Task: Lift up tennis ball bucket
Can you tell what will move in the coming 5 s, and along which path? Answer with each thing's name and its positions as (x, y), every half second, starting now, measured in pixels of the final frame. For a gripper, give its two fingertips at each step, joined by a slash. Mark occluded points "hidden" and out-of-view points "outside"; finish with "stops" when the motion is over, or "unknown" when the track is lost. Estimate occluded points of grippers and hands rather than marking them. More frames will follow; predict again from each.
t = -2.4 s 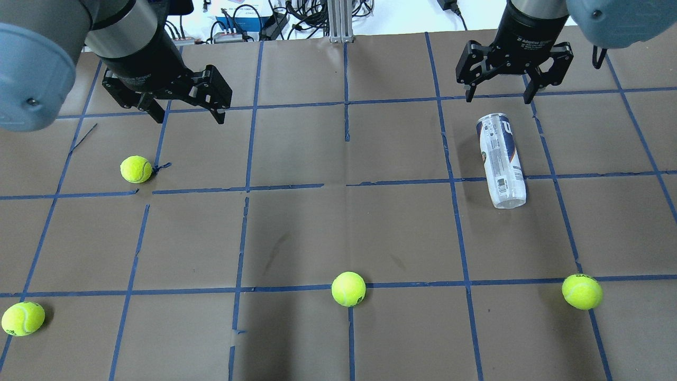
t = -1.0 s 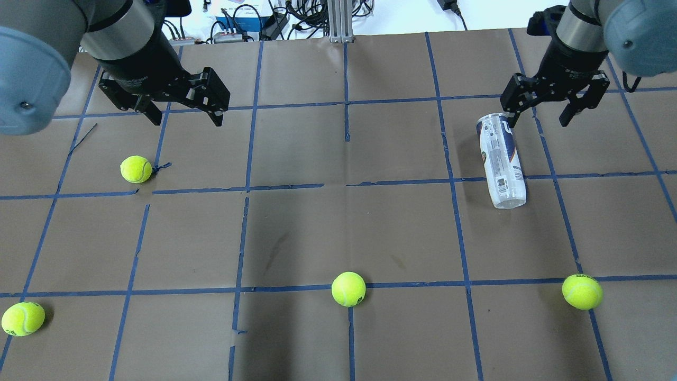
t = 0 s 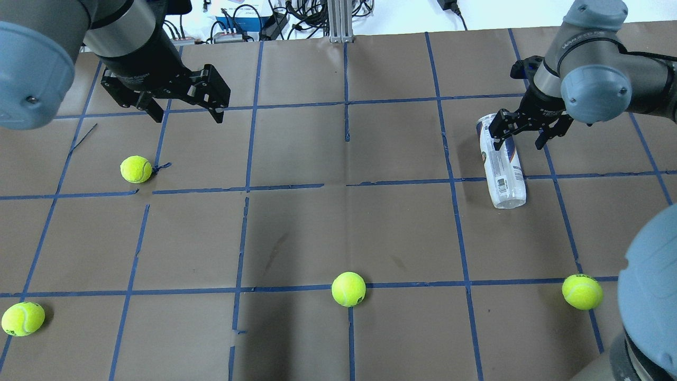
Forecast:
white and blue tennis ball can: (501, 160) (501, 160) (501, 160) (495, 157) (463, 143) (421, 130) (385, 126) (349, 122) (340, 126) (336, 129) (336, 132)
robot's left gripper: (165, 118)/(219, 118) (164, 117)/(219, 117) (164, 117)/(219, 117) (164, 117)/(219, 117) (164, 117)/(219, 117) (164, 117)/(219, 117) (164, 117)/(219, 117) (164, 117)/(219, 117) (164, 117)/(219, 117) (169, 121)/(222, 121) (202, 118)/(245, 114)
robot's right gripper: (498, 147)/(536, 146) (483, 146)/(519, 147) (477, 152)/(511, 153) (473, 148)/(503, 149) (451, 137)/(482, 134) (392, 125)/(418, 109) (356, 128)/(371, 103) (334, 133)/(340, 105) (327, 140)/(331, 112) (324, 130)/(330, 97) (355, 78)/(376, 46)

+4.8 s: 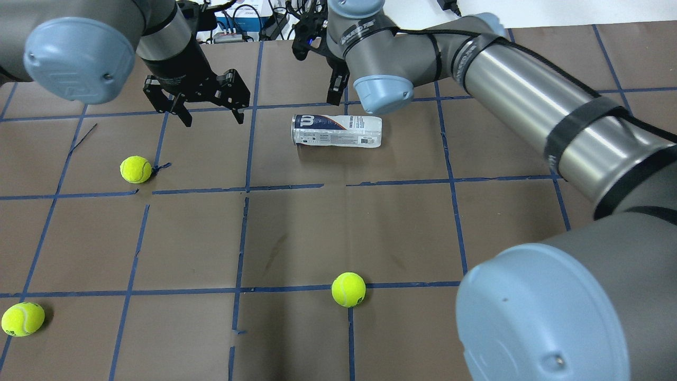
white and blue tennis ball can: (336, 131) (336, 138) (336, 140) (337, 140) (338, 139) (342, 136) (327, 131) (297, 124) (277, 118) (271, 115) (270, 111)
robot's left gripper: (192, 123)/(239, 119) (218, 103)/(256, 96) (267, 108)/(297, 94) (286, 122)/(310, 107) (305, 133)/(324, 112) (311, 133)/(325, 116) (313, 112)/(315, 111) (287, 101)/(289, 100) (274, 96)/(276, 95) (277, 102)/(279, 102) (278, 98)/(286, 100)
robot's right gripper: (337, 98)/(348, 62) (393, 71)/(428, 49) (459, 87)/(507, 81) (479, 102)/(533, 103) (481, 101)/(536, 102) (448, 102)/(501, 102) (444, 101)/(497, 100) stops

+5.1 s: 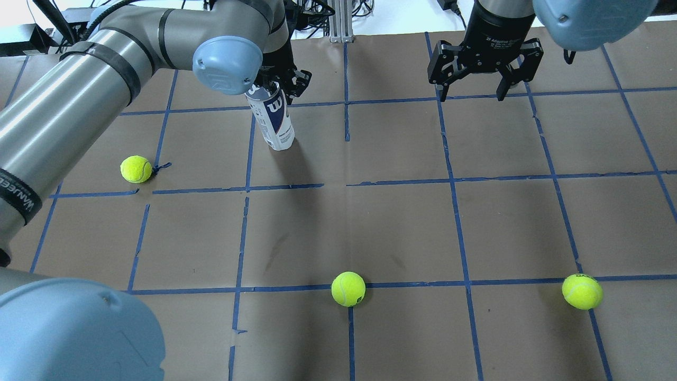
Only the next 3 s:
robot's left gripper: (276, 97)/(288, 100) (252, 85)/(292, 95) (207, 99)/(256, 108) (184, 111)/(237, 117) (171, 111)/(226, 111) (162, 118)/(219, 113) (160, 117)/(217, 113)

